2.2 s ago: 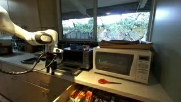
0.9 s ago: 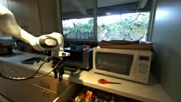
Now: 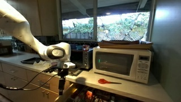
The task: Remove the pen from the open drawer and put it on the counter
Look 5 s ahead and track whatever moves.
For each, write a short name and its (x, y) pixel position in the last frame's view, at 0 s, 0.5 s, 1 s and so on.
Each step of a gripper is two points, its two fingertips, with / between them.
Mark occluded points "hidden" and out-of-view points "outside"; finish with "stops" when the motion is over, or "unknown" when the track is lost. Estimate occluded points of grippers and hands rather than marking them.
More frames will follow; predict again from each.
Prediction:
gripper: (61, 95)/(63, 90) (61, 97)/(63, 92) outside outside outside outside outside outside outside outside outside

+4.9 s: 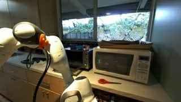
black pen: hidden hidden hidden hidden hidden hidden (100, 90) (92, 73) (87, 71) (88, 74) (88, 77)
gripper: outside outside outside outside outside (106, 100)/(107, 98) (104, 86)/(104, 85) (95, 73)/(95, 72) (90, 71)/(90, 70) (90, 75)/(90, 74) (92, 78)/(92, 74)

